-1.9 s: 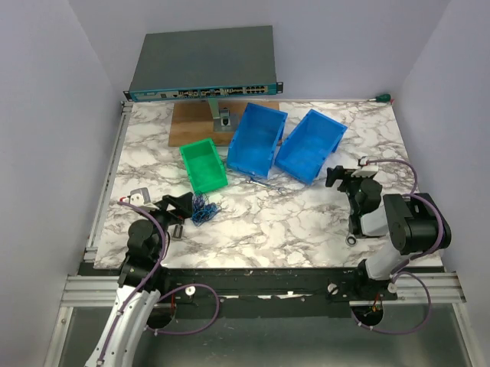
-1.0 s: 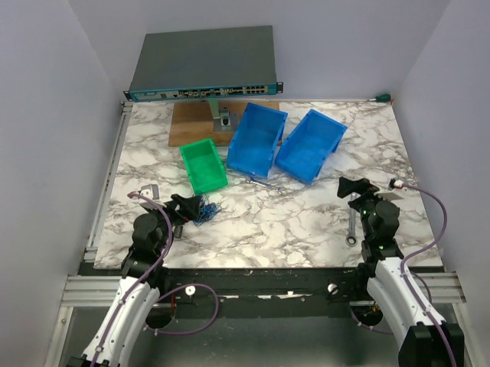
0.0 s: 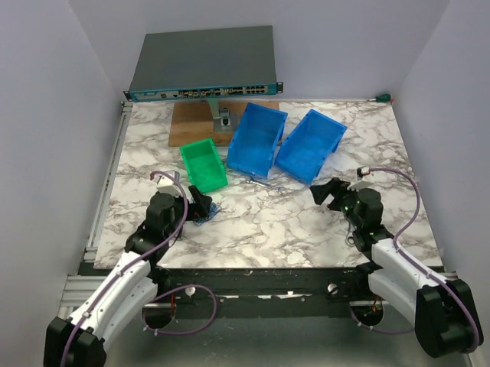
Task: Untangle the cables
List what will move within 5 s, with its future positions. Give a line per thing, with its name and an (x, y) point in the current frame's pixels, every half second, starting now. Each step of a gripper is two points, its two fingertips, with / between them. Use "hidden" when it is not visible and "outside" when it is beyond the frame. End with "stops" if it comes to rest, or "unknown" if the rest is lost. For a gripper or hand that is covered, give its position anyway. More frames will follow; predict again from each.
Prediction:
thin blue cable: (204, 212) (208, 212) (222, 212) (248, 206) (258, 203) (271, 192) (288, 189) (289, 195) (279, 199) (272, 205) (268, 209)
thin black cable: (203, 210) (207, 210) (221, 209) (247, 205) (257, 202) (252, 195) (252, 195) (253, 200) (252, 206) (244, 208) (241, 209)
thin dark green cable: (204, 209) (209, 209) (222, 209) (248, 204) (258, 202) (249, 196) (243, 194) (243, 196) (241, 203) (232, 208) (228, 210)
thin purple cable: (202, 208) (206, 208) (221, 208) (248, 202) (258, 198) (264, 190) (278, 189) (284, 192) (280, 194) (274, 198) (271, 199)
robot's left gripper: (188, 200)/(209, 197) (189, 210)/(208, 207) (221, 209)/(222, 209) (248, 204)/(248, 204) (256, 203)/(256, 204) (233, 189)/(233, 189) (195, 186)/(195, 186) (207, 187)/(207, 187) (216, 187)/(233, 195) (239, 189)/(252, 200) (258, 190)/(268, 199)
robot's right gripper: (313, 186)/(332, 190) (313, 186)/(332, 189) (311, 185)/(330, 188) (281, 200)/(295, 194) (267, 210)/(271, 205) (294, 183)/(294, 183) (332, 184)/(332, 184) (319, 185)/(320, 185) (287, 196)/(288, 196) (283, 199)/(283, 199) (281, 201)/(281, 201)

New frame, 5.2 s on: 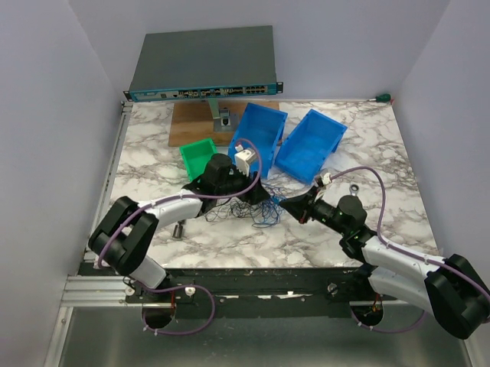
thin blue cable: (267, 209) (275, 204) (287, 197) (286, 199) (286, 201) (270, 218) (263, 228) (263, 229) (273, 232) (294, 219) (303, 222)
thin black cable: (242, 209) (249, 208) (261, 207) (264, 207) (262, 210) (246, 222) (241, 232) (241, 232) (254, 251) (272, 233) (279, 228)
thin dark green cable: (228, 210) (237, 208) (250, 206) (251, 208) (250, 212) (252, 212) (250, 218) (248, 219) (253, 206) (237, 179) (240, 200)
thin purple cable: (270, 199) (273, 197) (277, 193) (278, 192) (279, 192) (270, 192) (271, 189) (273, 190) (274, 196) (285, 196) (285, 196)
robot's left gripper: (260, 188)/(270, 195) (260, 192)/(260, 192) (235, 182)/(235, 182) (249, 188)/(249, 188) (258, 192)/(258, 192) (258, 172)/(258, 172) (260, 179)/(260, 179) (265, 177)/(266, 177) (234, 137)/(234, 137) (176, 157)/(176, 157) (208, 182)/(208, 182)
robot's right gripper: (280, 202)/(280, 201) (286, 196)/(287, 196) (319, 186)/(326, 187) (291, 193)/(309, 187) (276, 207)/(290, 194) (274, 205)/(287, 194) (275, 206)/(285, 188) (249, 206)/(257, 187) (254, 212)/(264, 205) (297, 190)/(302, 191) (288, 196)/(291, 195)

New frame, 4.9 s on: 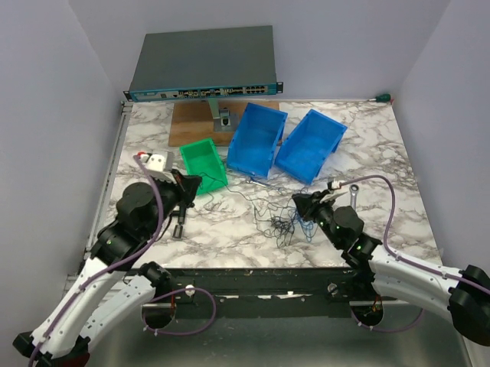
thin blue cable: (305, 222) (296, 224) stops
thin black cable: (280, 227) (274, 230) (273, 230) (273, 230) (273, 230) (271, 230) (264, 227) stops
thin dark green cable: (241, 199) (237, 206) (247, 203) (253, 207) (258, 210) (252, 208) (220, 194) (218, 203) stops
robot's left gripper: (200, 177)/(201, 177) (209, 186)/(209, 186) (216, 194)/(234, 198) (260, 203)/(270, 214) (277, 203)/(280, 205) (265, 193)/(265, 193) (207, 177)/(208, 177) (212, 197)/(212, 197) (221, 199)/(224, 199) (216, 197)/(236, 198) (226, 199)/(238, 200)
robot's right gripper: (293, 194)/(296, 194) (282, 202)/(283, 202) (278, 202)/(279, 201) (277, 203)/(277, 203) (275, 204)/(276, 203) (269, 203)/(286, 198) (287, 195)/(302, 195) (271, 202)/(293, 197) stops

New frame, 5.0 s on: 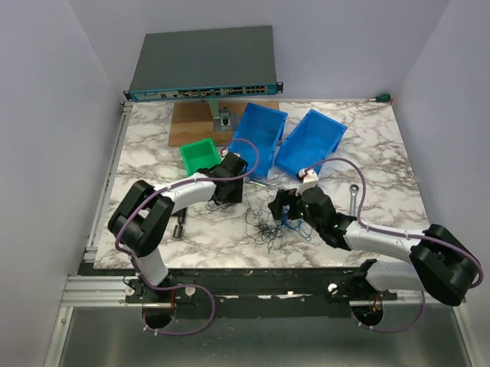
thin dark green cable: (219, 203) (221, 193) (210, 180) (204, 167) stops
robot's left gripper: (226, 199)/(237, 200) (230, 201)/(231, 201) (223, 180)/(223, 180) (209, 160)/(210, 159) (211, 167)/(211, 167) (205, 175)/(207, 173) (196, 165)/(209, 160) (188, 159)/(208, 154) (206, 178)/(232, 178) (228, 184)/(251, 190) (231, 188)/(253, 196)
robot's right gripper: (269, 204)/(292, 199) (270, 202)/(293, 197) (275, 199)/(298, 196) (276, 199)/(299, 195) (276, 198)/(299, 195) (276, 198)/(299, 195) (276, 198)/(299, 195) (276, 198)/(299, 195) (276, 198)/(299, 195) (280, 195)/(303, 193) (279, 194)/(302, 192)

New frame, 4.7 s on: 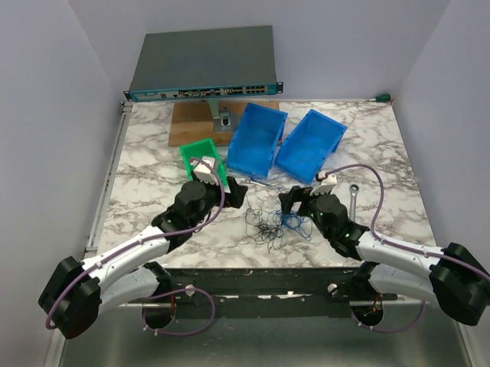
thin blue cable: (293, 222) (293, 222) (293, 222) (292, 222) (284, 219) (277, 215) (268, 210) (258, 203) stops
thin black cable: (264, 227) (264, 227) (264, 228) (262, 229) (258, 227) (253, 224) (247, 220) (240, 217) stops
thin purple cable: (283, 197) (283, 197) (283, 197) (283, 197) (279, 198) (275, 199) (269, 196) (263, 193) stops
robot's left gripper: (223, 181)/(246, 186) (240, 195)/(260, 205) (261, 205)/(275, 217) (270, 216)/(270, 216) (261, 206)/(261, 206) (261, 203)/(261, 203) (245, 195)/(245, 195) (239, 193)/(239, 193) (244, 195)/(244, 195) stops
robot's right gripper: (280, 194)/(304, 191) (283, 192)/(307, 190) (289, 190)/(314, 190) (285, 194)/(309, 193) (277, 206)/(299, 203) (283, 209)/(293, 208) (300, 197)/(301, 197) (296, 198)/(308, 198) (267, 216)/(281, 209) (258, 216)/(272, 208) (248, 211)/(258, 204)

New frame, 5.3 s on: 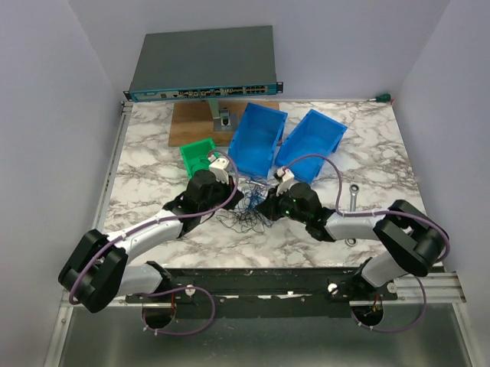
thin blue cable: (256, 200) (266, 189) (285, 191) (286, 193) (284, 195) (277, 197) (273, 198) (275, 199) (277, 200) stops
thin black cable: (243, 218) (261, 203) (263, 203) (277, 209) (279, 209) (272, 206) (271, 208) (272, 209) (273, 211) stops
thin purple cable: (260, 192) (268, 190) (283, 190) (294, 192) (296, 194) (289, 196) (282, 196) stops
robot's left gripper: (243, 194)/(243, 194) (225, 186)/(225, 186) (211, 186)/(211, 186) (194, 187)/(194, 187) (197, 188)/(197, 188) (220, 190)/(221, 190) (229, 190)/(229, 190) (252, 203)/(252, 203) (255, 205)/(255, 205) (256, 206)/(256, 206) (254, 202)/(258, 209)
robot's right gripper: (256, 206)/(257, 206) (290, 186)/(291, 186) (317, 185)/(318, 185) (332, 187)/(332, 187) (333, 190)/(333, 190) (307, 187)/(308, 187) (285, 190)/(304, 188) (263, 210)/(280, 198) (260, 212)/(272, 197) (258, 208)/(261, 203) (260, 205)/(260, 205)

